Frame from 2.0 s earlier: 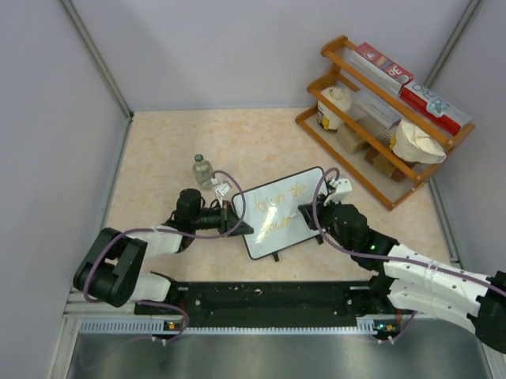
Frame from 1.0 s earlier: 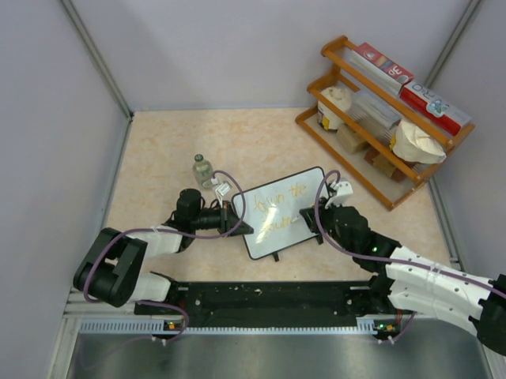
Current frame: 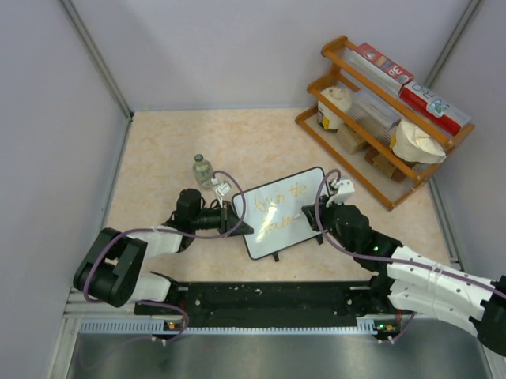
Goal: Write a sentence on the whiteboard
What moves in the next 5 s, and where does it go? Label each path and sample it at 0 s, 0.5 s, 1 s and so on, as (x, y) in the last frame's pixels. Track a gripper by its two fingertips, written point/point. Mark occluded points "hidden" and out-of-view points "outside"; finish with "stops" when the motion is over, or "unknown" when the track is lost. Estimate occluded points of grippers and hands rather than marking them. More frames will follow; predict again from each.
robot's right gripper: (305, 206)/(306, 206) (303, 204)/(304, 204) (308, 202)/(309, 202) (307, 200)/(308, 200) (304, 200)/(305, 200) (306, 207)/(307, 207) (309, 206)/(310, 206) (314, 200)/(315, 200) stops

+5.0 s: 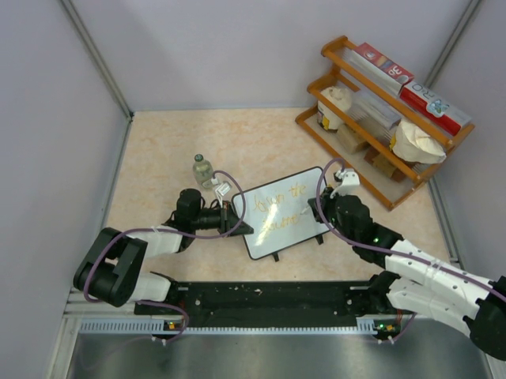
white marker with yellow cap: (316, 200) (318, 204) (321, 205) (322, 201) (321, 198) (318, 199) (316, 206) (313, 213) (317, 213) (320, 213) (324, 212)
robot's left gripper: (253, 231)/(253, 231) (253, 231)/(253, 231) (253, 231)/(253, 231) (253, 231)/(253, 231) (253, 231)/(253, 231) (253, 231)/(253, 231) (253, 231)/(253, 231) (253, 231)/(253, 231) (253, 231)/(253, 231) (243, 230)/(251, 237) (226, 220)/(240, 227)
robot's right gripper: (312, 200)/(312, 199) (313, 204)/(313, 204) (317, 205)/(317, 205) (318, 200)/(319, 200) (316, 198)/(317, 198) (314, 200)/(314, 200) (312, 207)/(313, 207) (308, 213)/(308, 213) (318, 198)/(319, 198) (321, 204)/(322, 204) (317, 211)/(318, 211)

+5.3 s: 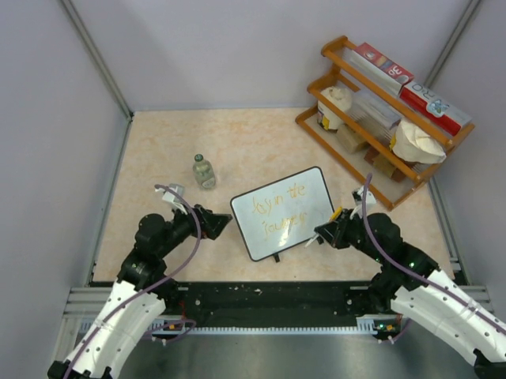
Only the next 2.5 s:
white marker with yellow cap: (323, 227) (324, 244) (325, 257) stops
robot's left gripper: (212, 211)/(230, 215) (197, 201)/(219, 201) (195, 195)/(218, 192) (198, 194)/(220, 193) stops
robot's right gripper: (317, 228)/(318, 228) (317, 255)/(318, 255) (320, 258)/(320, 258) (314, 251)/(328, 258) (316, 243)/(335, 251) (321, 225)/(344, 228)

